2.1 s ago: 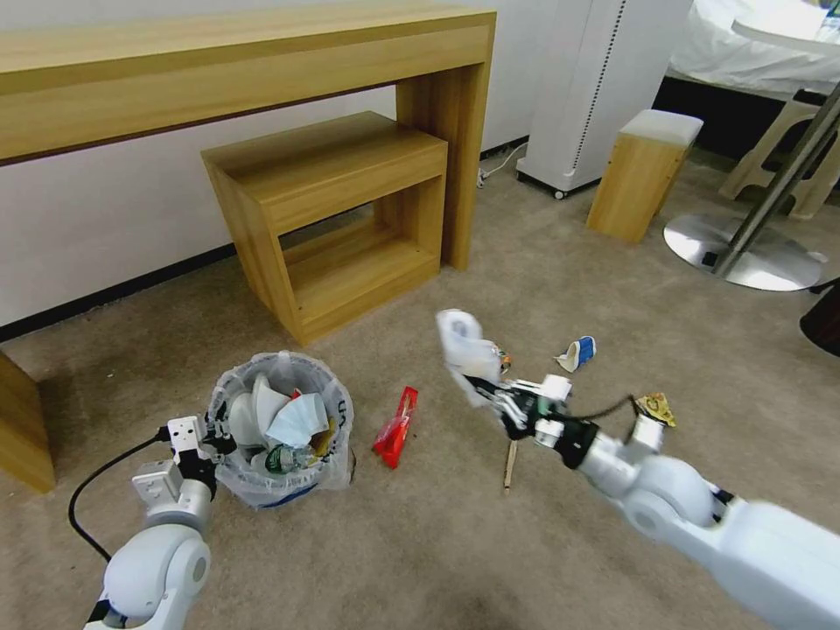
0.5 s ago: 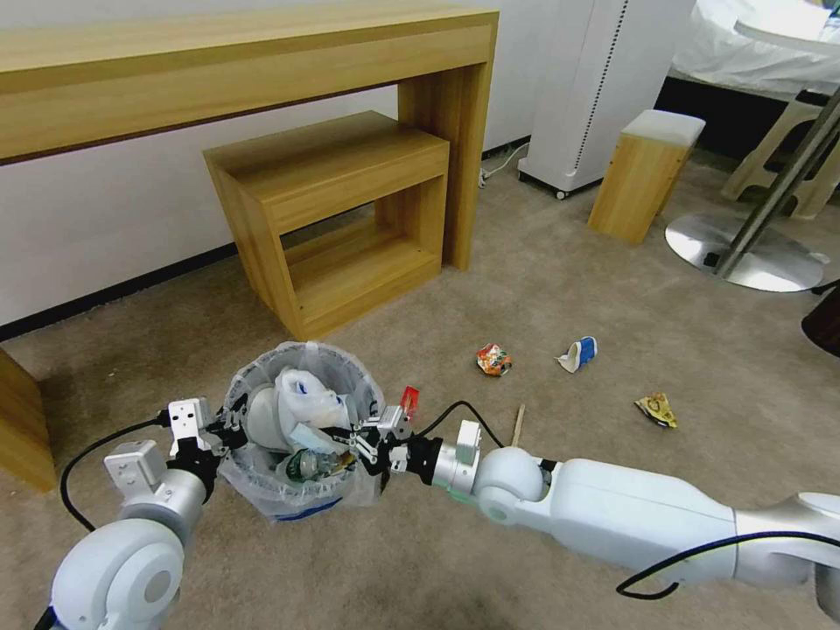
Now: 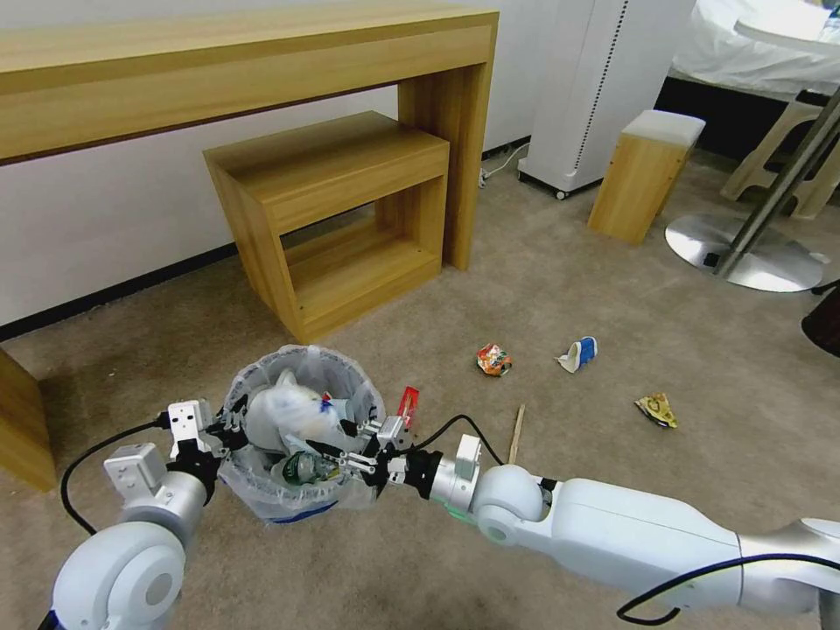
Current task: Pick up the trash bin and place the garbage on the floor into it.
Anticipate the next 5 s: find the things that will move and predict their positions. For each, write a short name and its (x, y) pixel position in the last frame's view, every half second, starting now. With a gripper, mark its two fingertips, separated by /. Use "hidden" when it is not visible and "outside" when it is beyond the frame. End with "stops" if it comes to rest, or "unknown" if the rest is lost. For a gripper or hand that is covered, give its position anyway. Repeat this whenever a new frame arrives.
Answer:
trash bin with plastic liner: (303, 434) (302, 437) (301, 441) (299, 445) (291, 449) (291, 450) (291, 450) (294, 447) (296, 445) (299, 442) (305, 439)
white plastic bag: (315, 421) (311, 428) (308, 435) (307, 438) (300, 444) (300, 445) (300, 445) (304, 443) (305, 441) (308, 438) (314, 436)
robot's left gripper: (245, 400)/(246, 399) (242, 404)/(243, 404) (242, 412)/(243, 412) (242, 414)/(243, 414) (234, 420)/(236, 420) (231, 423)/(232, 423) (233, 423)/(234, 423) (236, 421)/(237, 421) (237, 418)/(238, 417) (242, 416)/(243, 416) (248, 413)/(249, 413)
robot's right gripper: (327, 424)/(313, 445) (351, 407)/(317, 450) (360, 392)/(325, 435) (362, 355)/(322, 393) (493, 328)/(451, 337) (569, 388)/(525, 376) (582, 450)/(537, 435) (552, 471)/(509, 460) (539, 481)/(496, 472) (533, 478)/(504, 472) (524, 479)/(516, 477)

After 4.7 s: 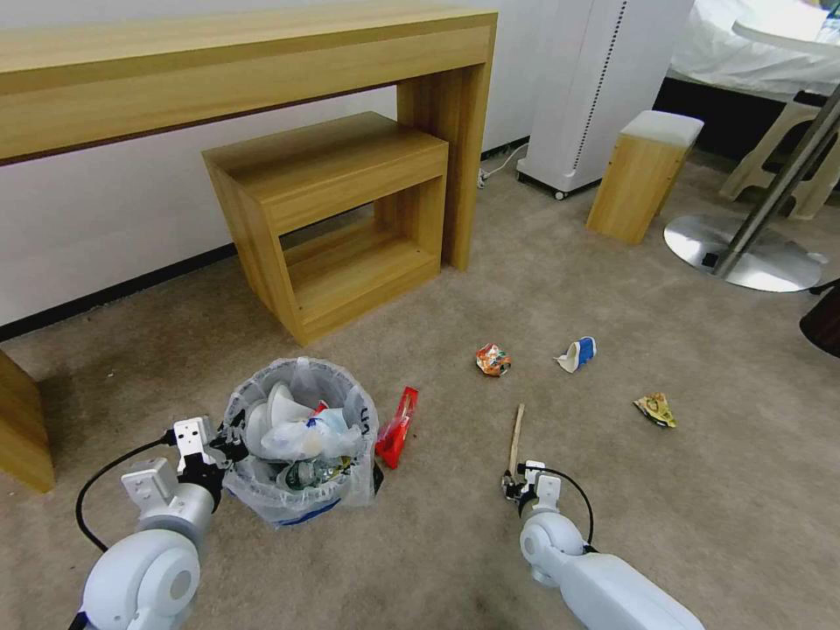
trash bin with plastic liner: (301, 441) (307, 438) (302, 440) (305, 440) (309, 438) (312, 436) (315, 435) (318, 436) stops
white plastic bag: (310, 437) (316, 436) (312, 438) (315, 436) (318, 435) (321, 433) (324, 433) (327, 433) (329, 434) stops
wooden stick: (516, 446) (520, 445) (482, 344) (406, 278) (352, 305) (341, 336) (333, 350) (321, 360) (323, 366) (325, 373) (327, 377)
robot's left gripper: (243, 415)/(245, 415) (249, 413)/(250, 413) (245, 416)/(246, 416) (249, 414)/(250, 414) (249, 411)/(250, 411) (253, 409)/(254, 409) (256, 407)/(257, 407) (259, 407)/(260, 407) (258, 405)/(259, 405) (263, 408)/(264, 408) (267, 409)/(269, 409)
robot's right gripper: (530, 478)/(510, 474) (522, 478)/(522, 478) (517, 423)/(517, 423) (432, 336)/(432, 337) (380, 366)/(380, 366) (374, 388)/(374, 388) (367, 400)/(367, 400) (361, 405)/(361, 405) (372, 396)/(358, 417) (394, 379)/(366, 415) (387, 380)/(359, 415)

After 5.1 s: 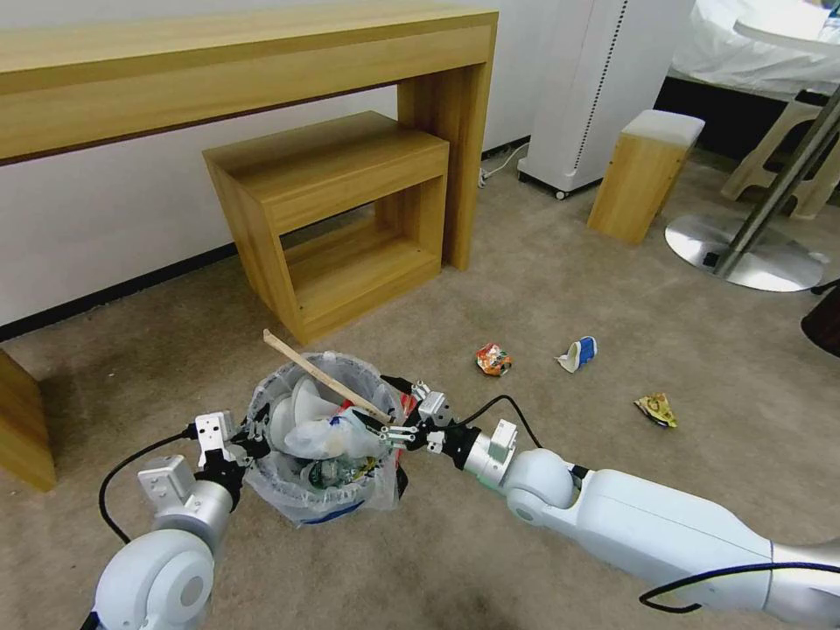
trash bin with plastic liner: (324, 438) (327, 437) (324, 434) (313, 449) (308, 459) (306, 457) (308, 455) (311, 452) (315, 450) stops
white plastic bag: (333, 437) (335, 438) (332, 436) (323, 448) (318, 458) (315, 455) (317, 454) (321, 452) (325, 450) stops
wooden stick: (328, 378) (328, 379) (316, 382) (309, 401) (306, 413) (303, 411) (305, 410) (308, 408) (311, 405) stops
robot's left gripper: (267, 409)/(269, 409) (270, 408)/(271, 408) (266, 414)/(266, 414) (261, 424)/(261, 424) (255, 433)/(255, 433) (252, 431)/(253, 431) (253, 430)/(253, 430) (259, 426)/(259, 426) stops
robot's right gripper: (385, 380)/(357, 415) (373, 382)/(351, 412) (378, 379)/(354, 411) (390, 372)/(366, 406) (395, 350)/(370, 383) (480, 333)/(442, 349) (504, 380)/(462, 375) (474, 414)/(434, 406) (449, 436)/(410, 431) (445, 434)/(406, 431) (435, 437)/(396, 437)

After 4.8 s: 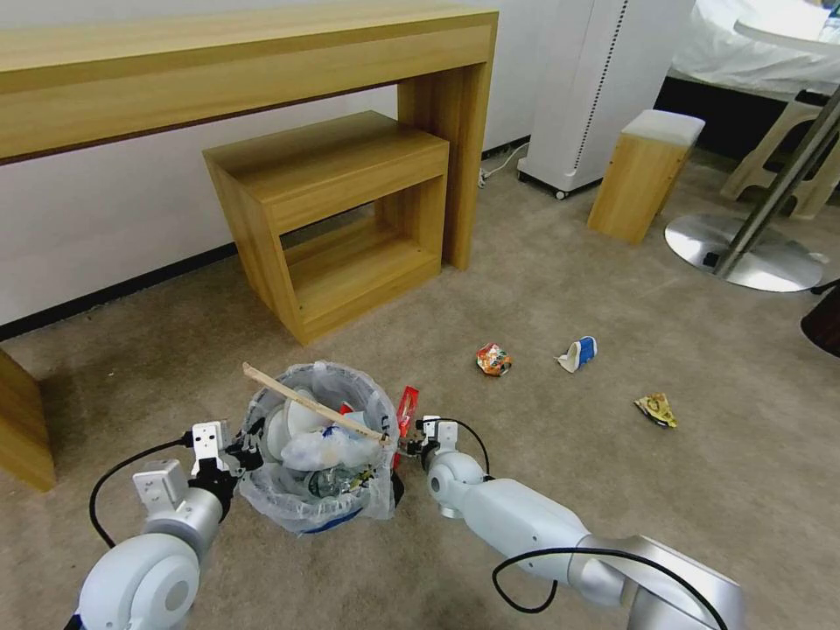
red plastic package: (396, 428) (396, 428) (404, 428) (412, 430) (432, 406) (425, 368) (380, 340) (348, 343) (345, 357) (343, 366) (349, 375)
robot's right gripper: (437, 436)/(398, 435) (421, 438)/(383, 441) (418, 441)/(390, 446) (419, 443)/(413, 444) (433, 433)/(432, 434) (434, 380)/(433, 380) (378, 355)/(377, 355) (358, 366)/(357, 367) (355, 377)/(354, 378) (354, 391)/(353, 392) (360, 400)/(359, 401)

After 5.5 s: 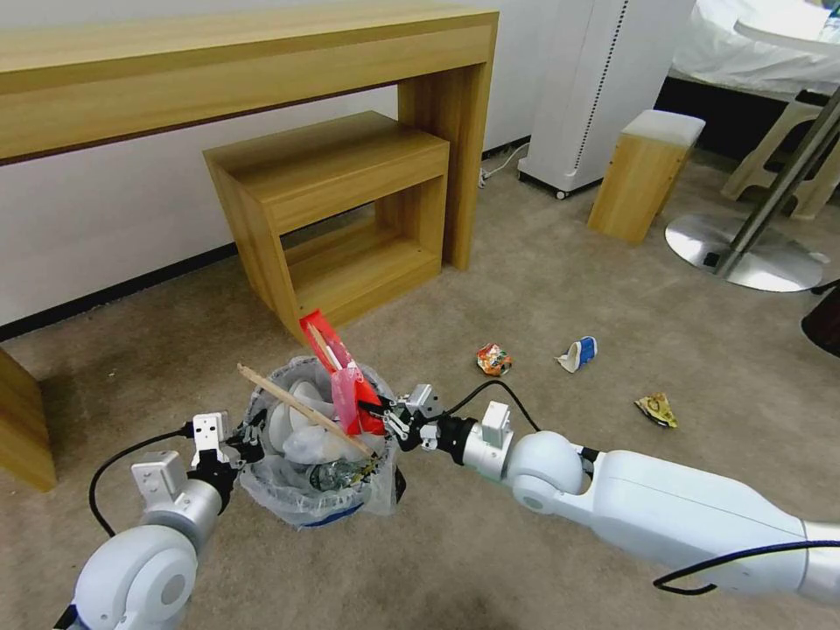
trash bin with plastic liner: (319, 442) (324, 442) (327, 444) (326, 445) (325, 444) (327, 443) (328, 442) (321, 455) (313, 468) (304, 475) (307, 458)
white plastic bag: (329, 444) (333, 444) (336, 445) (336, 446) (336, 446) (336, 446) (336, 446) (330, 458) (324, 470) (316, 475) (316, 459)
wooden stick: (307, 412) (311, 413) (314, 413) (312, 415) (304, 416) (301, 421) (298, 427) (293, 444) (288, 458) (290, 465) (282, 446)
red plastic package: (345, 375) (354, 381) (350, 374) (342, 383) (328, 395) (325, 402) (322, 409) (318, 426) (314, 440) (307, 444) (307, 428)
robot's left gripper: (265, 414)/(265, 414) (269, 415)/(270, 415) (272, 414)/(272, 414) (271, 415)/(271, 415) (271, 415)/(271, 415) (272, 415)/(272, 415) (271, 414)/(272, 414) (268, 420)/(268, 420) (262, 436)/(262, 436) (256, 442)/(256, 442) (255, 427)/(255, 427)
robot's right gripper: (361, 402)/(361, 402) (373, 406)/(372, 406) (370, 396)/(369, 397) (364, 404)/(363, 405) (353, 412)/(352, 413) (352, 416)/(352, 418) (357, 395)/(346, 423) (368, 372)/(344, 428) (391, 346)/(360, 398) (447, 343)/(409, 383) (539, 313)/(491, 333)

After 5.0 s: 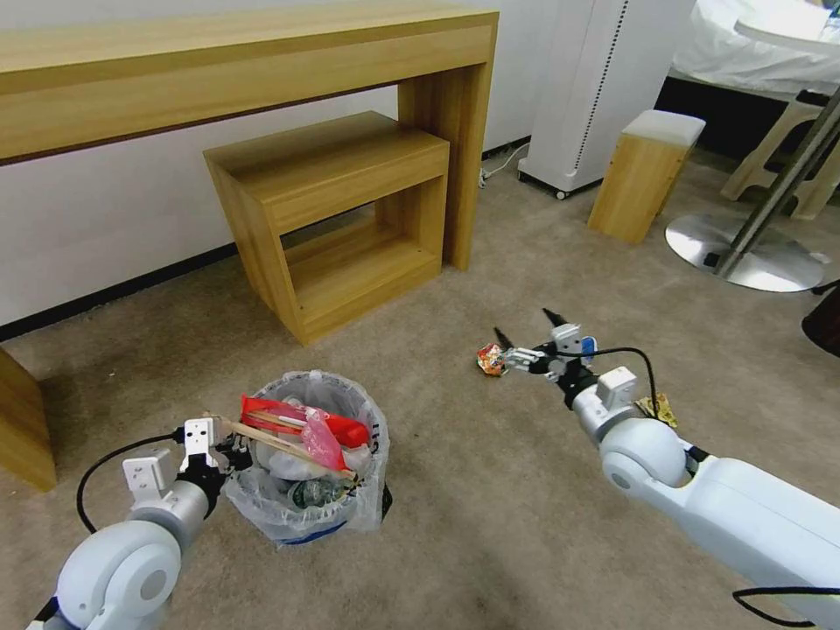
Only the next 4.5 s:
robot's right gripper: (539, 313)/(491, 333) (573, 319)/(522, 334) (586, 326)/(534, 338) (590, 329)/(538, 340) (588, 332)/(536, 343) (586, 334)/(535, 344) (587, 335)/(535, 345) (593, 338)/(541, 348) (606, 341)/(553, 349) (611, 342)/(557, 349)

